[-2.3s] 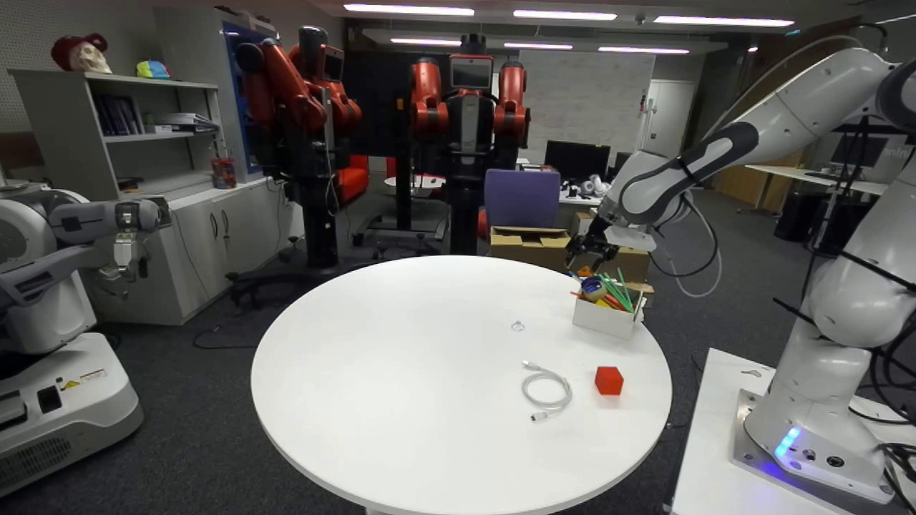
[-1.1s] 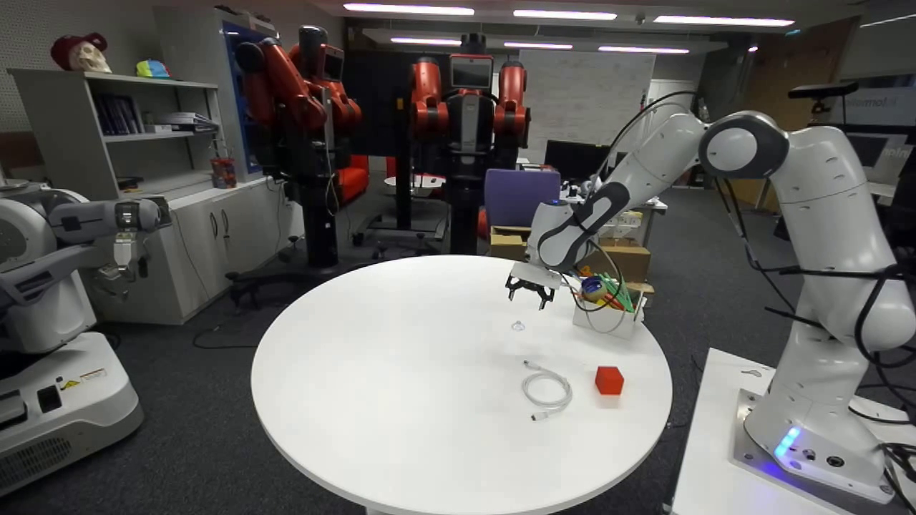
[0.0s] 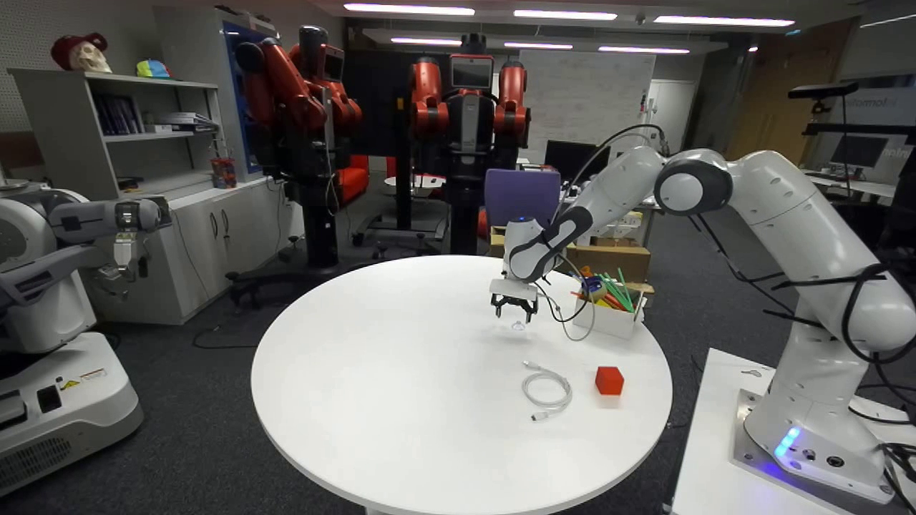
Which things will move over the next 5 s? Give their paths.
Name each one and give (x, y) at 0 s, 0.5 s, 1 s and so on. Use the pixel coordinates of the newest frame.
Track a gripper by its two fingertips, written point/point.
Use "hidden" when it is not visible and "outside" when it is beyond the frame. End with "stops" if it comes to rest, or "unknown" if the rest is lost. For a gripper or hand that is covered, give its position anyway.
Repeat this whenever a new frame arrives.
gripper: (526, 322)/(501, 317) (525, 326)/(504, 322) (514, 324)/(508, 322) (513, 316)/(509, 315) (546, 300)/(542, 300) (596, 293)/(592, 293) (623, 284)/(618, 284) (621, 287)/(616, 287) (614, 292)/(610, 292) (618, 293)/(600, 294) (618, 285)/(590, 286)

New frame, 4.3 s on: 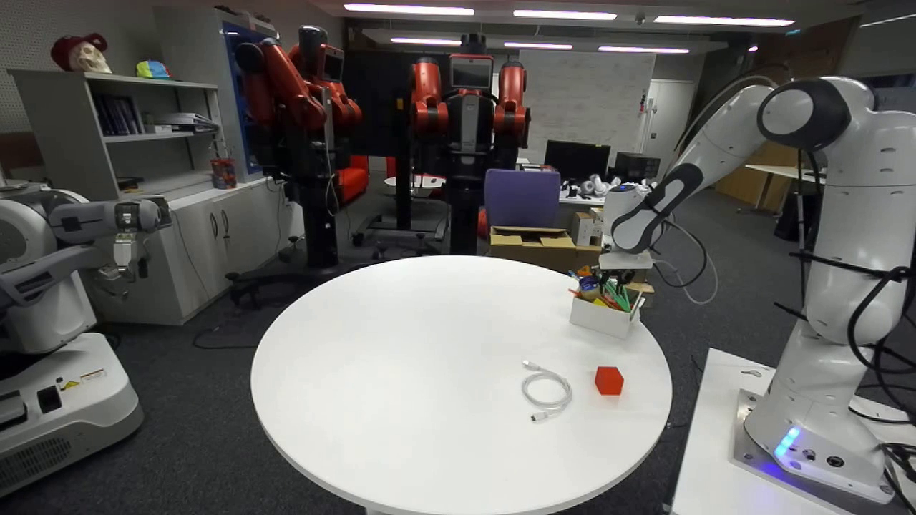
gripper: (617, 294)/(603, 294) (619, 288)/(591, 289) (616, 283)/(589, 286) (607, 305)/(586, 316) (582, 328)/(569, 341) (572, 343)/(563, 357) (569, 353)/(566, 372) (560, 359)/(552, 377) (559, 363)/(550, 380) (554, 371)/(551, 376) (551, 366)/(549, 370)

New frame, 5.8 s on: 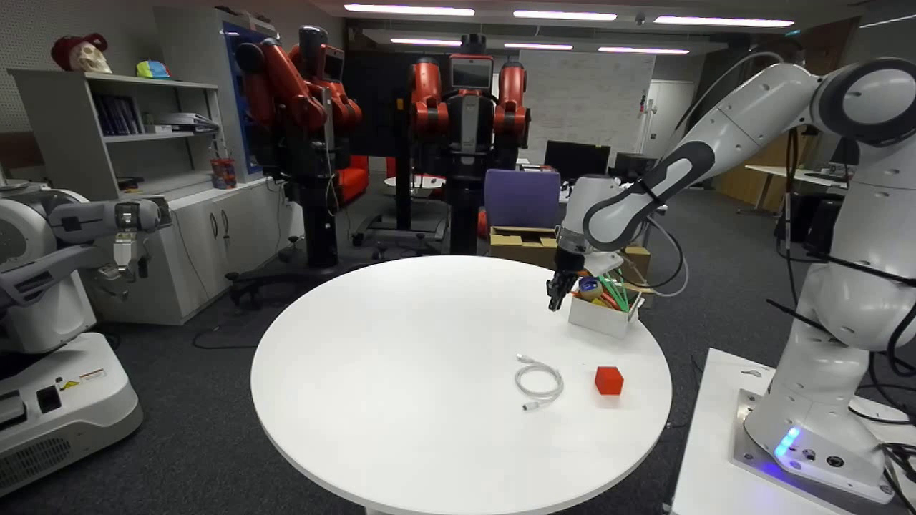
coiled white cable: (538, 382) (538, 382) (538, 382) (538, 382) (538, 382) (538, 382) (538, 381) (534, 375) (531, 363) (550, 317) (570, 271)
gripper: (555, 308)/(551, 310) (568, 325)/(564, 329) (574, 346)/(561, 359) (567, 352)/(553, 365) (562, 355)/(548, 369) (557, 358)/(544, 372) (550, 362)/(543, 370) (545, 363)/(543, 365) (542, 349)/(541, 351) (555, 305)/(553, 306) (586, 262)/(583, 262)

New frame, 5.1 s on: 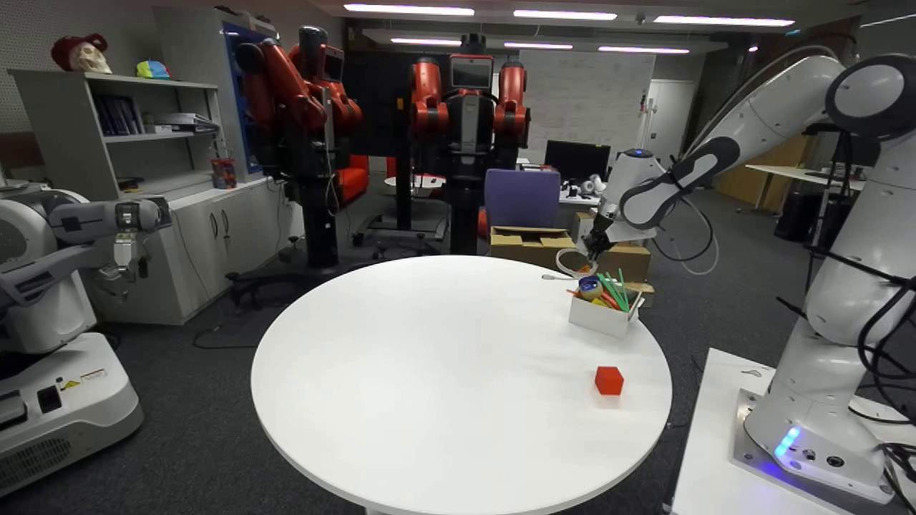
coiled white cable: (572, 265) (592, 273) (611, 282) (617, 288) (622, 295) (623, 296) hidden hidden hidden hidden hidden
gripper: (593, 260)/(590, 261) (633, 262)/(630, 263) (632, 273)/(630, 274) (636, 270)/(623, 277) (630, 266)/(611, 278) (626, 298)/(614, 317) (624, 321)/(625, 346) (617, 341)/(628, 361) (621, 346)/(639, 364) (607, 349)/(619, 371) (609, 357)/(617, 381)

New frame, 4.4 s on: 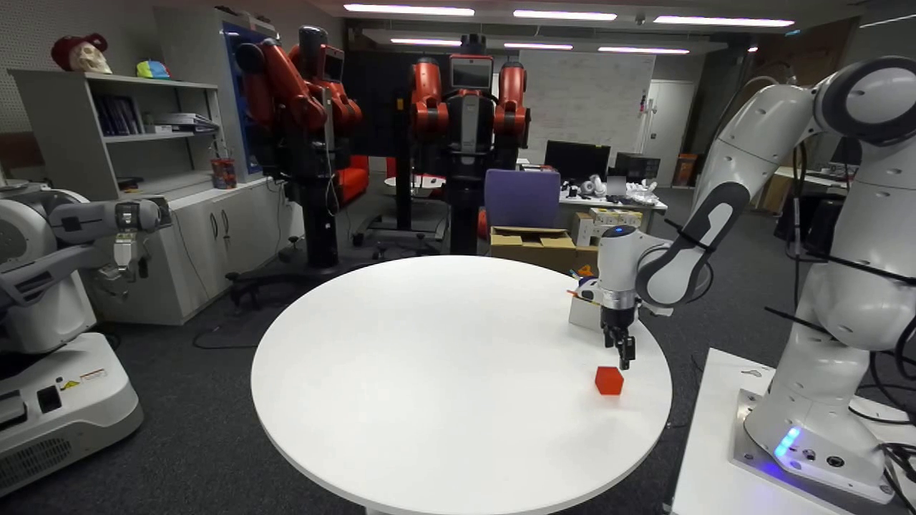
red cube: (610, 381) (610, 381) (607, 379) (601, 357) (594, 298) (604, 259) (625, 253) (623, 270) (623, 286) stops
gripper: (608, 347)/(622, 368) (608, 356)/(617, 379) (612, 369)/(619, 387) (604, 360)/(606, 374) (594, 298)/(588, 304) (615, 255)/(604, 261) (646, 251)/(632, 257) (642, 272)/(629, 281) (632, 278)/(617, 288) (631, 274)/(609, 288) (639, 264)/(615, 278)

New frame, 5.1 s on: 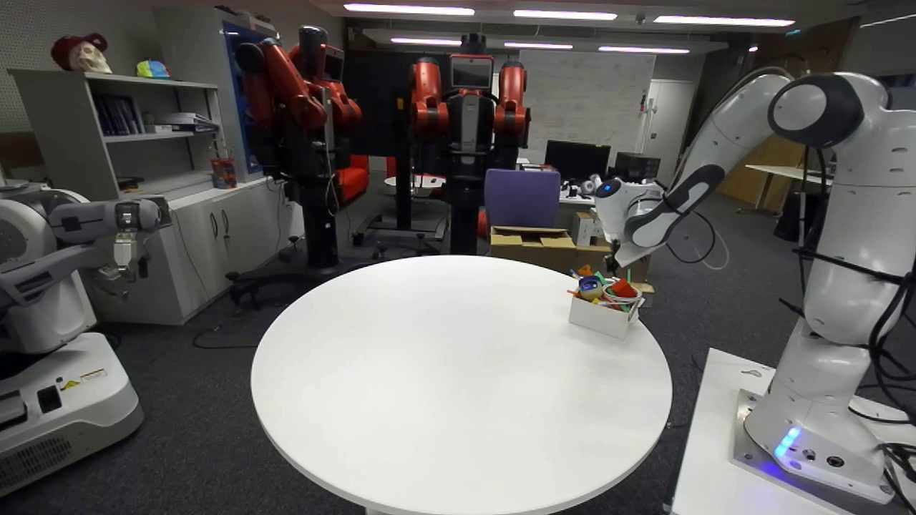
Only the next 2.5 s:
gripper: (641, 262)/(617, 276) (646, 256)/(623, 268) (629, 256)/(613, 270) (608, 271)/(597, 288) (595, 283)/(585, 299) (593, 284)/(582, 299)

